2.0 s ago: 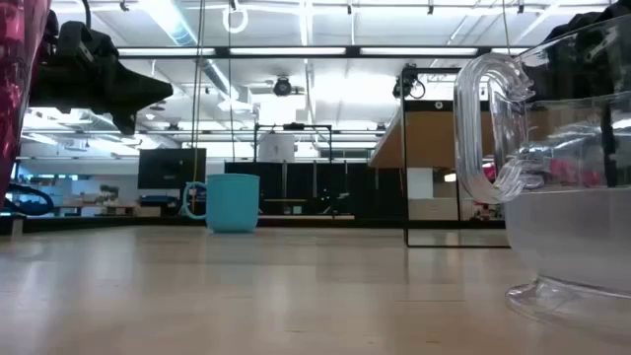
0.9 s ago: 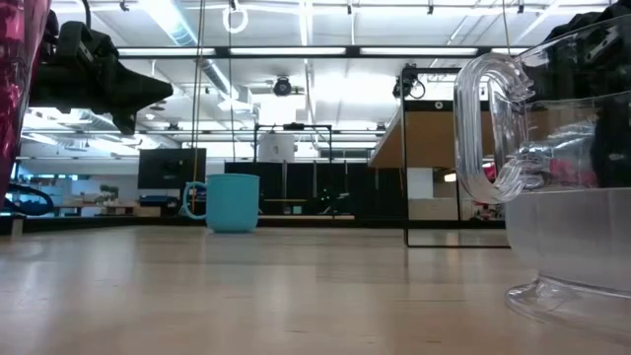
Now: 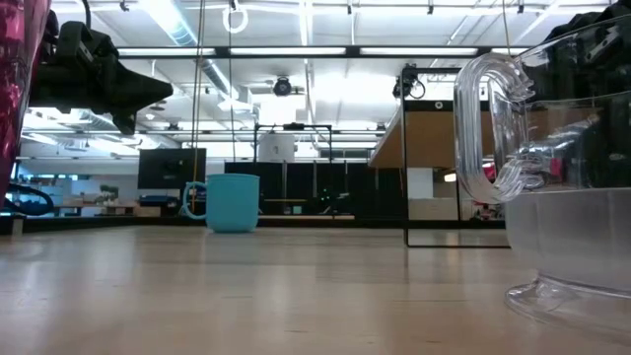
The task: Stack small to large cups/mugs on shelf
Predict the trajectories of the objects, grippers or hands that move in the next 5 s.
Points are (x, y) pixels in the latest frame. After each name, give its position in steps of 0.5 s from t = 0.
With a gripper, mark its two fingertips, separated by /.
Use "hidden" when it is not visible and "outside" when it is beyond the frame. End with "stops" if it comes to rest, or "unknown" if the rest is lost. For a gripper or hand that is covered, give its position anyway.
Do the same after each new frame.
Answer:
robot's left gripper: (173, 93)/(172, 92) (173, 81)/(173, 78) (171, 69)/(170, 65) (143, 4)/(143, 4) outside (150, 9)/(149, 4) (152, 20)/(151, 15) (153, 39)/(152, 33) stops
robot's right gripper: (487, 85)/(486, 86) (485, 86)/(484, 87) (500, 6)/(499, 7) outside outside (533, 50)/(538, 52) (526, 109)/(531, 111) (535, 152)/(541, 153) (509, 155)/(515, 156) (509, 126)/(515, 128) outside/(527, 6)

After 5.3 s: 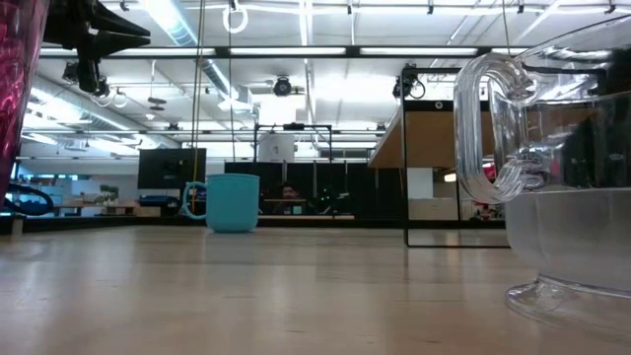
robot's left gripper: (153, 42)/(152, 36) (152, 52)/(152, 47) (149, 60)/(150, 54) (149, 62)/(149, 55) (148, 66)/(148, 58) (147, 69)/(147, 62) (146, 70)/(146, 62) (145, 73)/(145, 65) (145, 74)/(145, 65) (142, 80)/(143, 71) (142, 80)/(143, 71)
robot's right gripper: outside outside (598, 50)/(611, 62) (621, 97)/outside outside (543, 25)/(550, 41) outside outside (617, 75)/outside outside outside

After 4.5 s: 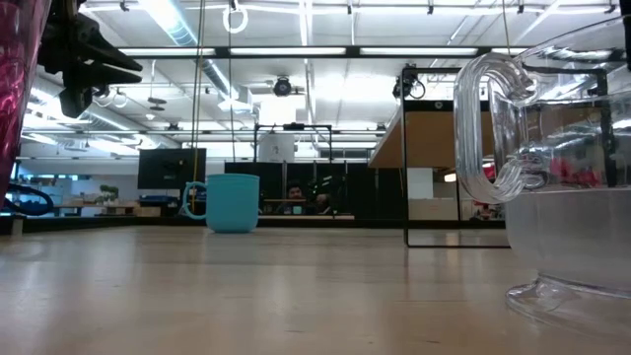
clear glass mug: (586, 170) (589, 170) (553, 118) (493, 45) (424, 5) (406, 17) (437, 41) (467, 65) (480, 76) stops
robot's right gripper: outside outside (584, 159)/(586, 159) outside outside (431, 6)/(431, 6) (492, 39)/(492, 39) (501, 76)/(501, 76) (500, 73)/(504, 74) (495, 74)/(503, 75) (480, 78)/(489, 79)

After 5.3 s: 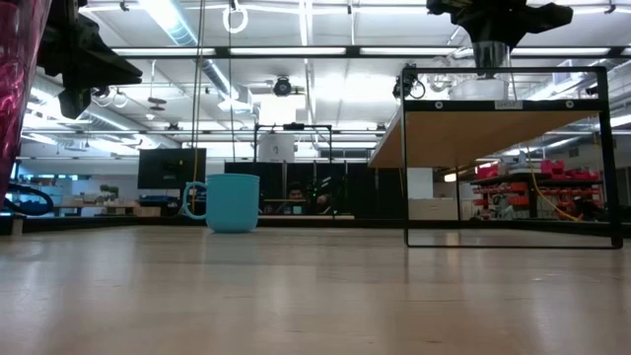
blue plastic mug: (229, 203) (229, 203) (229, 203) (229, 203) (229, 203) (229, 203) (229, 203) (229, 203) (233, 203) (258, 194) (286, 164)
robot's left gripper: (142, 82)/(143, 77) (142, 82)/(143, 76) (142, 82)/(143, 76) (163, 55)/(163, 47) (212, 57)/(213, 52) (209, 135)/(212, 133) (224, 156)/(232, 154) (214, 179)/(223, 178) (218, 188)/(226, 187) (248, 183)/(249, 183) (285, 141)/(285, 141)
robot's right gripper: (478, 78)/(487, 79) (480, 76)/(488, 78) (489, 58)/(497, 61) (509, 27)/(516, 31) (514, 20)/(520, 26) (511, 22)/(515, 27) stops

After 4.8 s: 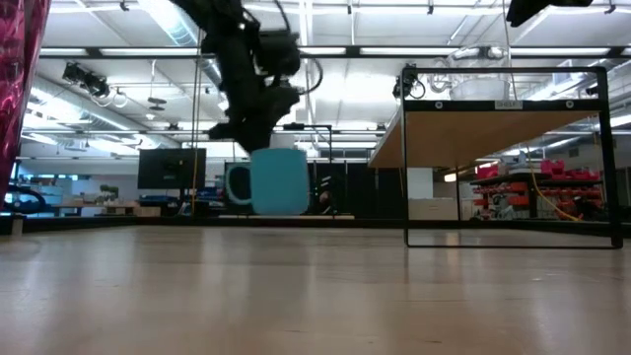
blue plastic mug: (276, 181) (300, 139) (322, 116) (344, 92) (365, 82) (339, 97) (334, 98) (318, 91) (321, 54) (407, 51) (451, 75)
robot's left gripper: (265, 168)/(266, 168) (288, 128)/(289, 128) (309, 122)/(309, 122) (328, 82)/(328, 82) (350, 77)/(350, 77) (327, 89)/(328, 88) (324, 88)/(324, 88) (309, 86)/(309, 86) (310, 47)/(310, 47) (355, 54)/(356, 53) (410, 57)/(410, 57)
robot's right gripper: (508, 23)/(512, 28) (507, 23)/(511, 28) (506, 25)/(510, 30) (501, 29)/(505, 33) (478, 49)/(482, 51) (447, 50)/(451, 53) (400, 56)/(404, 61) (447, 7)/(450, 14) outside outside outside

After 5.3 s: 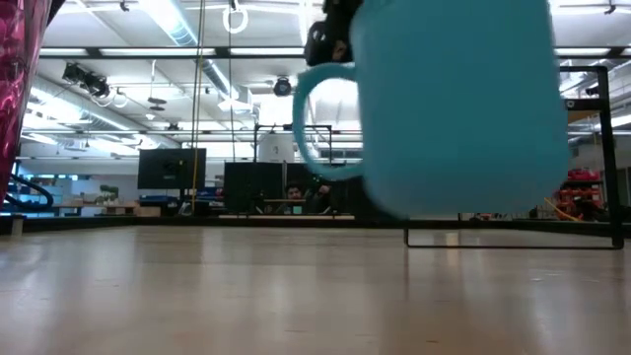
blue plastic mug: (454, 97) (470, 126) (487, 155) (498, 172) (501, 172) stops
robot's left gripper: (404, 90)/(404, 90) (427, 127)/(427, 126) (440, 139)/(447, 133) (433, 122)/(451, 102) (344, 78)/(352, 57) (300, 82)/(301, 75) (260, 100)/(263, 99) (179, 120)/(183, 118) (143, 159)/(146, 158) (171, 154)/(174, 151) (172, 154)/(174, 152)
robot's right gripper: outside outside outside outside outside outside outside outside outside (574, 22)/(579, 25) (529, 32)/(549, 46)

